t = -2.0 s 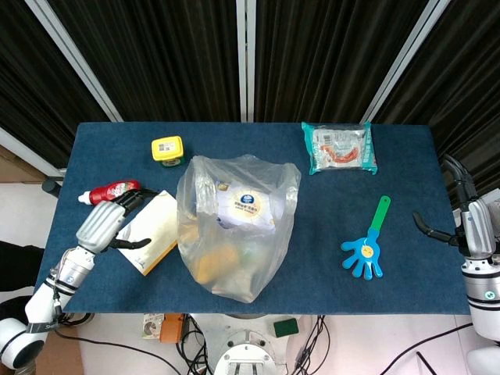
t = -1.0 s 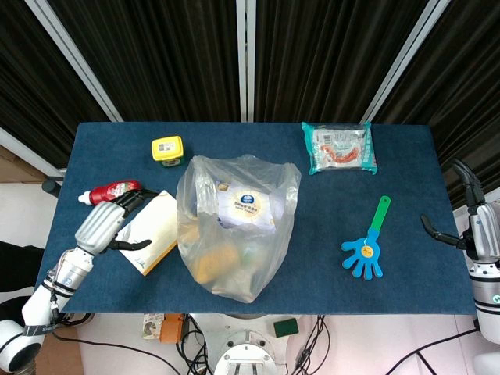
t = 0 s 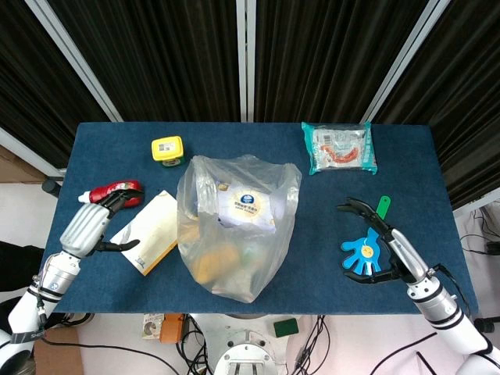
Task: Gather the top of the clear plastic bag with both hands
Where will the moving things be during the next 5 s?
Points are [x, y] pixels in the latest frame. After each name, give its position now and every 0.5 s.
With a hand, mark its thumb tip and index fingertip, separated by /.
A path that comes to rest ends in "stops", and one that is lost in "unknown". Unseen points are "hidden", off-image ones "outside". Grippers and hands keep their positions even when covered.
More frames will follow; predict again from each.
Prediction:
left robot hand: [140, 241]/[145, 193] [131, 241]/[135, 193] [128, 241]/[131, 192] [127, 241]/[129, 192] [124, 240]/[126, 192] [120, 239]/[120, 189] [116, 237]/[116, 188] [96, 221]/[89, 181] [123, 201]/[107, 143] [176, 200]/[169, 135] [208, 196]/[208, 128]
right robot hand: [344, 273]/[337, 207] [318, 264]/[307, 202] [300, 256]/[286, 202] [286, 257]/[271, 203] [276, 258]/[260, 198] [272, 252]/[253, 187] [278, 246]/[253, 183] [295, 244]/[271, 188] [310, 249]/[281, 192] [308, 247]/[280, 192] [305, 245]/[277, 190]

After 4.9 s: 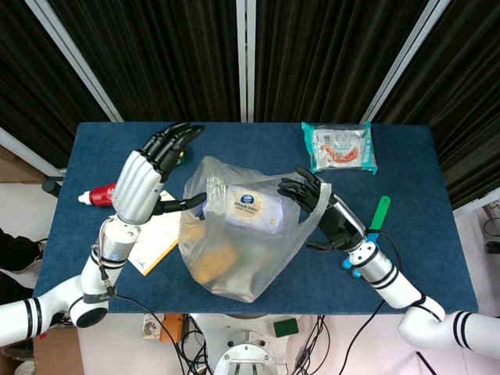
clear plastic bag with groceries: [244, 227] [244, 227] [244, 227] [245, 231] [243, 232] [239, 232] [237, 231] [237, 232] [236, 235] stops
left robot hand: [206, 195]/[205, 127] [216, 200]/[222, 131] [223, 199]/[234, 126] [230, 181]/[229, 109] [234, 170]/[227, 96] [233, 170]/[227, 95] [236, 172]/[231, 97] [244, 177]/[243, 102] [253, 178]/[261, 105] [247, 166]/[255, 88] [228, 177]/[246, 104]
right robot hand: [305, 245]/[277, 191] [305, 244]/[277, 190] [300, 244]/[274, 191] [292, 249]/[263, 196] [277, 252]/[248, 200] [256, 253]/[230, 200] [238, 252]/[212, 199] [226, 252]/[199, 196] [216, 254]/[196, 199] [216, 260]/[187, 204] [220, 264]/[185, 207]

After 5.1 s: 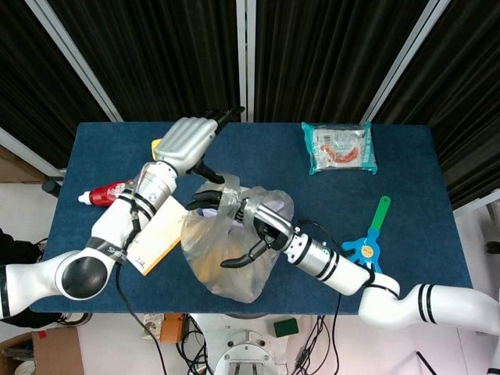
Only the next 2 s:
clear plastic bag with groceries: [235, 237] [236, 237] [236, 231] [226, 211] [219, 202]
left robot hand: [223, 181]/[245, 109] [208, 192]/[233, 129] [194, 189]/[209, 132] [157, 180]/[160, 125] [135, 167]/[122, 113]
right robot hand: [220, 265]/[185, 208] [227, 261]/[191, 202] [233, 244]/[198, 183] [231, 220]/[201, 165] [234, 214]/[205, 156]

